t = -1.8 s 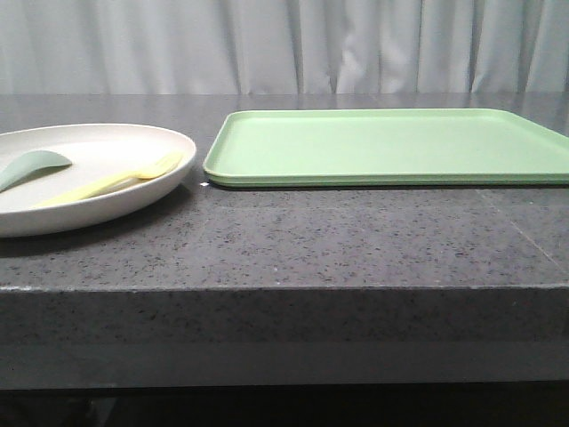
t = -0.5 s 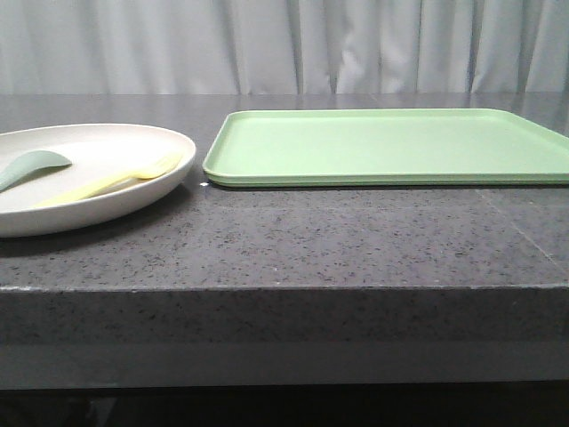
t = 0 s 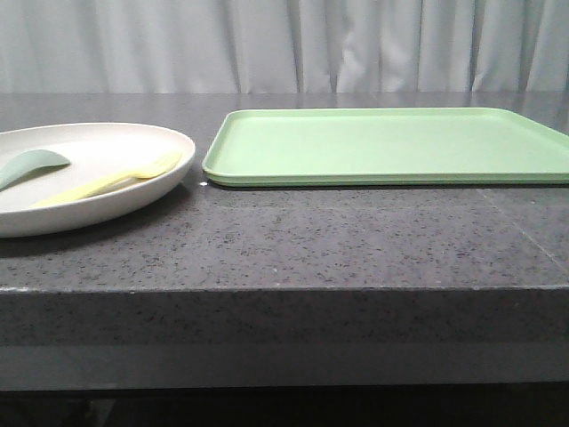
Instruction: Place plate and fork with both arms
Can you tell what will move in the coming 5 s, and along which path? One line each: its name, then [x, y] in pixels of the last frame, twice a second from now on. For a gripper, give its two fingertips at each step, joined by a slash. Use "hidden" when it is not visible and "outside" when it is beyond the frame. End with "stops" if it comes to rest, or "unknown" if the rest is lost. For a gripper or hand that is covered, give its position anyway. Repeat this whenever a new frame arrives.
cream plate: [82, 179] [82, 179] [82, 179] [82, 179] [82, 179] [82, 179] [83, 178] [82, 178] [86, 176] [100, 86] [227, 97]
yellow fork: [114, 181] [114, 181] [114, 181] [114, 181] [114, 181] [114, 181] [115, 180] [112, 180] [114, 180] [148, 94] [272, 103]
grey-green spoon: [29, 167] [29, 167] [29, 167] [29, 167] [29, 167] [29, 167] [30, 167] [29, 166] [34, 163] [46, 81] [175, 94]
robot's left gripper: outside outside outside outside outside outside outside outside outside outside [138, 83]/[140, 82]

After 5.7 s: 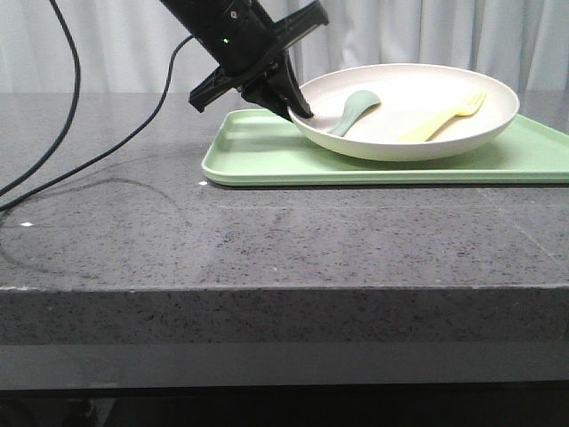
cream plate: [404, 112] [400, 129] stops
yellow fork: [444, 117] [442, 133] [442, 135] [442, 135] [442, 135] [442, 135] [442, 135] [442, 135] [437, 135] [429, 121] [458, 74]
grey-green spoon: [354, 111] [355, 126] stops
robot's left gripper: [300, 114]/[302, 112] [290, 117]/[314, 100] [261, 72]/[267, 68] [144, 81]/[144, 81] outside outside outside stops
robot's right gripper: outside outside outside outside outside outside [412, 33]/[473, 54] [401, 107]/[456, 126] [402, 118]/[454, 136] [424, 132]/[433, 135] [463, 54]/[472, 57]

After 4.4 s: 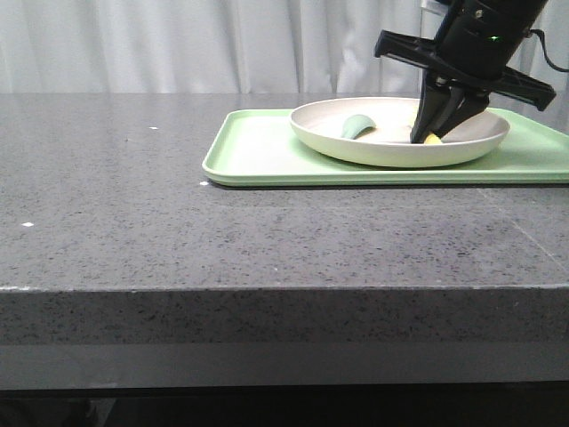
yellow fork: [428, 133] [438, 73] [540, 77] [538, 138] [534, 148] stops
robot's right gripper: [423, 132]/[433, 136] [439, 73]/[448, 75] [548, 80]/[558, 80] [537, 135]/[556, 134] outside outside outside outside stops

